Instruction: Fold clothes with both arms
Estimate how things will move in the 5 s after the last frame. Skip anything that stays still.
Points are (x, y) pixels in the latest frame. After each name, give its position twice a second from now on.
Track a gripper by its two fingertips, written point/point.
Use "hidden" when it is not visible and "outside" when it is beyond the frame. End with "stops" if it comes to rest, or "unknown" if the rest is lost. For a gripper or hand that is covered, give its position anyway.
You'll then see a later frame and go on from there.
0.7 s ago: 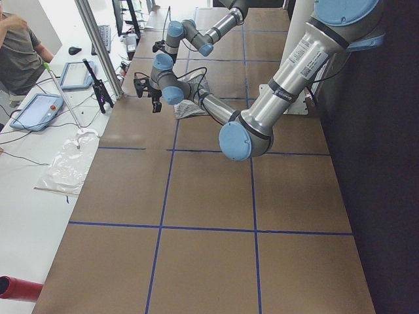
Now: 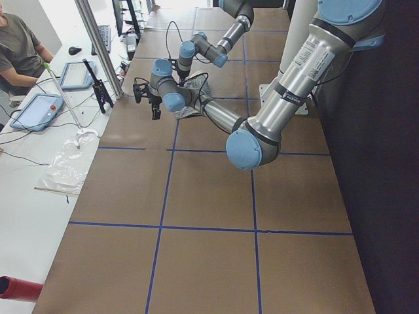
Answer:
robot's left gripper: (154, 119)/(152, 104) (155, 121)/(152, 106) (156, 120)/(153, 105) (153, 121)/(152, 106) (137, 152)/(143, 135) (118, 192)/(133, 176) (120, 228)/(140, 209) (148, 243)/(164, 222) (164, 232)/(173, 209) (173, 227)/(180, 203) (174, 228)/(181, 204)
robot's right gripper: (181, 91)/(182, 80) (182, 89)/(182, 78) (174, 78)/(173, 67) (167, 62)/(165, 51) (176, 31)/(174, 23) (196, 14)/(193, 8) (210, 9)/(208, 4) (213, 9)/(212, 4) stops

